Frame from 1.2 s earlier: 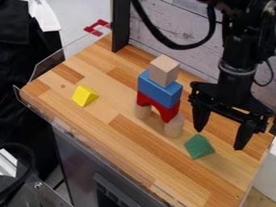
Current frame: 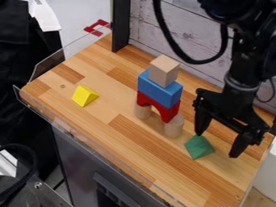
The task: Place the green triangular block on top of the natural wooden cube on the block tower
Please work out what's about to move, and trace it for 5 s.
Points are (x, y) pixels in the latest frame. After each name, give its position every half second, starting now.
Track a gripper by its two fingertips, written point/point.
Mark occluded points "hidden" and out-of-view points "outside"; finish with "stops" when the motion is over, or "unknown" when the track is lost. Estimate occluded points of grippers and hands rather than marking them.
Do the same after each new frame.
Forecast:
green triangular block: (199, 146) (199, 146) (200, 146) (203, 150) (202, 151) (204, 152) (205, 153) (227, 123) (229, 88) (200, 43) (186, 42)
black robot gripper: (199, 135)/(232, 157) (196, 135)/(228, 157) (193, 134)/(224, 157) (190, 137)/(221, 160) (187, 140)/(217, 162) (190, 145)/(214, 165) (192, 151)/(211, 167) (214, 123)/(235, 138) (215, 89)/(238, 101) (185, 47)/(210, 56) (172, 45)/(196, 53)

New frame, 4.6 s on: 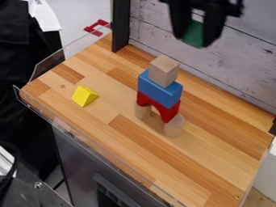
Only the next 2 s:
green triangular block: (194, 35) (184, 43) (174, 52) (166, 55) (162, 56)
black robot gripper: (179, 38)/(205, 47) (170, 47)/(194, 55) (161, 55)/(183, 63) (153, 58)/(175, 66) (145, 58)/(170, 68)

